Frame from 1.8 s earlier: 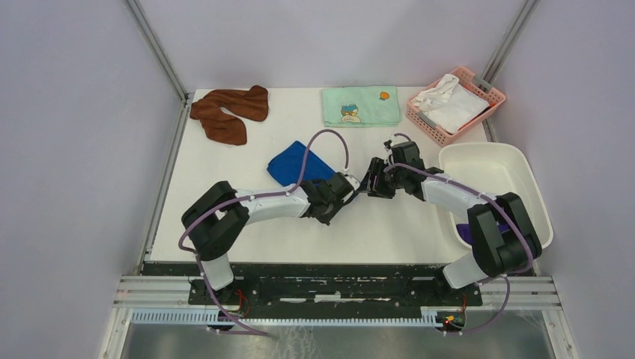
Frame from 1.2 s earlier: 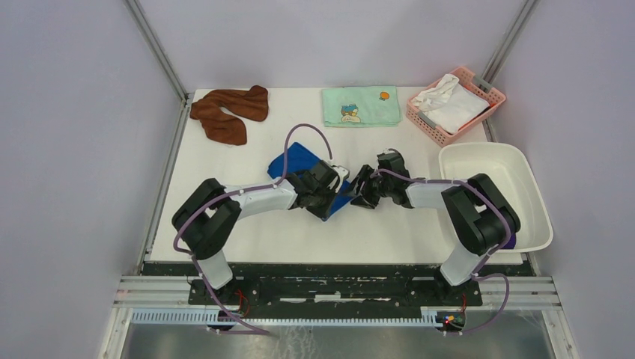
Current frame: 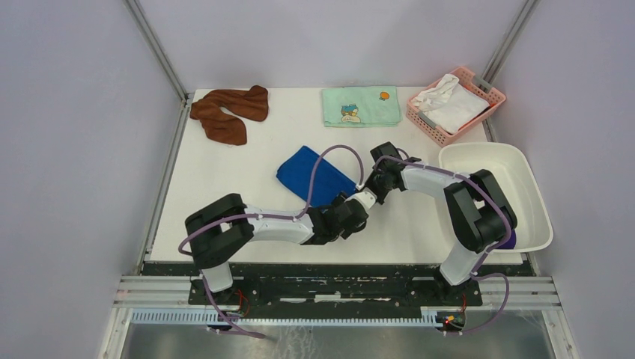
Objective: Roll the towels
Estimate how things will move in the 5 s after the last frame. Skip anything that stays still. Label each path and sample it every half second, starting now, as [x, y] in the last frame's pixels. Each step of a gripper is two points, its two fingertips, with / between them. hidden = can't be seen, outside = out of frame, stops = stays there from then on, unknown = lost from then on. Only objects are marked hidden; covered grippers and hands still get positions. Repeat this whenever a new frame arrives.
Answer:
robot's left gripper: [338, 211]/[349, 222] [347, 214]/[348, 215] [343, 206]/[343, 206] [339, 203]/[339, 203] [335, 203]/[335, 203] [335, 202]/[335, 202] [334, 200]/[334, 200] stops
robot's right gripper: [357, 201]/[357, 201] [358, 201]/[358, 201] [356, 186]/[364, 192] [358, 185]/[365, 190] [354, 191]/[359, 194] [347, 184]/[354, 189] [344, 180]/[350, 186] stops

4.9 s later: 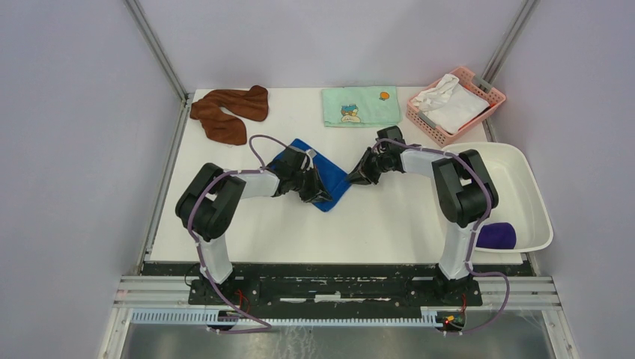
robot's left gripper: [331, 199]/[331, 199] [321, 200]/[323, 199] [303, 195]/[316, 195] [336, 201]/[347, 209] [334, 194]/[343, 203] [328, 190]/[337, 199] [329, 191]/[335, 197] [335, 192]/[345, 202] [333, 197]/[342, 207] [334, 193]/[342, 203] [329, 189]/[338, 198]

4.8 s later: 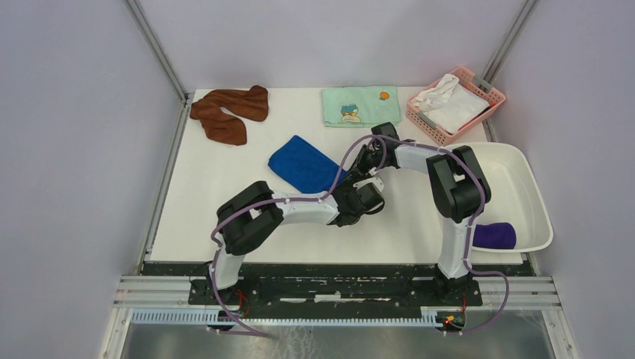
blue towel: [308, 168] [307, 167] [310, 170] [315, 177] [317, 181] [315, 184] [315, 186] [317, 188] stops
robot's left gripper: [332, 190]/[341, 199] [329, 190]/[336, 198] [339, 193]/[341, 195] [338, 193]/[339, 194] [334, 201]/[335, 200] [333, 203]/[334, 202] [333, 203]/[334, 202] [327, 205]/[335, 201] [339, 202]/[353, 205] [343, 206]/[343, 206] [333, 200]/[333, 200]
robot's right gripper: [344, 178]/[347, 180] [344, 178]/[347, 180] [351, 166]/[359, 172] [359, 170]/[371, 178] [347, 180]/[359, 187] [343, 182]/[353, 189] [341, 186]/[345, 188] [350, 190]/[350, 190] [354, 193]/[354, 193] [353, 194]/[353, 194] [346, 187]/[355, 191]

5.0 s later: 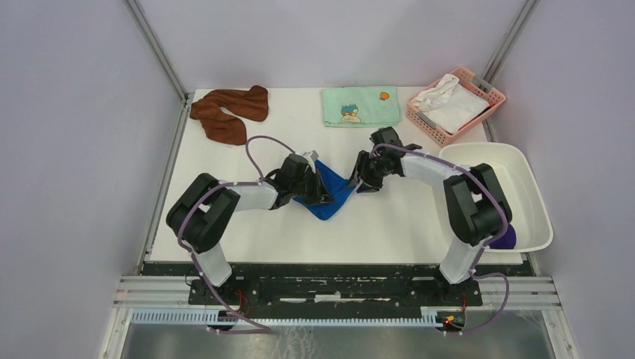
robot's left gripper: [333, 200]/[333, 200] [332, 200]/[332, 200] [332, 201]/[332, 201] [323, 203]/[328, 200] [332, 198]/[350, 204] [342, 207]/[355, 217] [341, 209]/[343, 210] [331, 201]/[331, 201] [331, 198]/[331, 198] [330, 198]/[330, 198] [320, 201]/[329, 199]
robot's right gripper: [347, 186]/[357, 190] [346, 183]/[354, 190] [341, 184]/[349, 191] [342, 188]/[344, 189] [353, 192]/[356, 193] [353, 192]/[356, 193] [350, 190]/[353, 191] [346, 179]/[358, 186] [340, 184]/[350, 193] [331, 182]/[338, 189] [333, 186]/[337, 188]

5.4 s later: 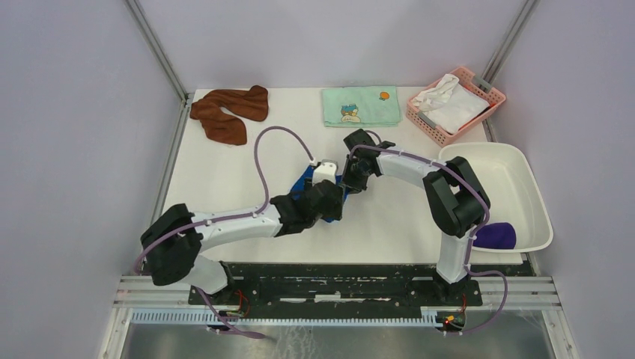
robot's left gripper: [322, 201]/[341, 205] [335, 201]/[350, 211] [340, 205]/[343, 208] [332, 199]/[334, 199] [327, 197]/[328, 197] [327, 197]/[328, 197] [315, 202]/[326, 198] [325, 199]/[346, 204] [330, 203]/[347, 212] [332, 203]/[333, 204] [325, 196]/[325, 196]
robot's right gripper: [340, 191]/[345, 192] [342, 193]/[347, 194] [341, 193]/[347, 195] [338, 185]/[350, 191] [335, 177]/[347, 186] [330, 181]/[337, 188] [332, 185]/[337, 187] [339, 189]/[344, 191] [339, 190]/[345, 192] [335, 187]/[345, 191] [334, 178]/[347, 187]

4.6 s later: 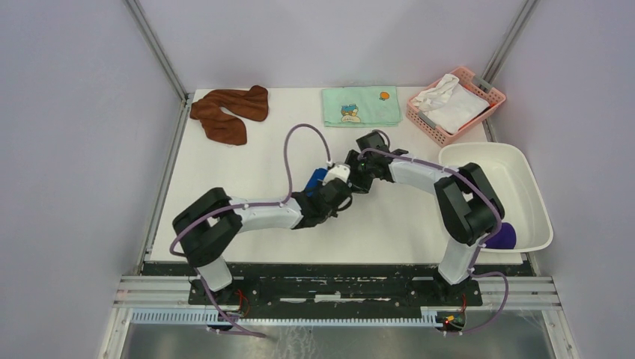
robot's left gripper: [331, 201]/[331, 201] [325, 196]/[325, 196] [325, 197]/[325, 197] [313, 202]/[328, 198] [322, 198]/[344, 204] [325, 203]/[334, 207] [317, 200]/[319, 200] [320, 198]/[322, 198] [323, 198]/[324, 197] [318, 200]/[327, 197] [274, 196]/[293, 188]
robot's right gripper: [336, 183]/[348, 190] [331, 178]/[343, 187] [322, 179]/[331, 187] [324, 184]/[331, 188] [328, 188]/[336, 191] [328, 188]/[337, 192] [325, 182]/[340, 189] [321, 183]/[336, 192] [318, 182]/[329, 190] stops

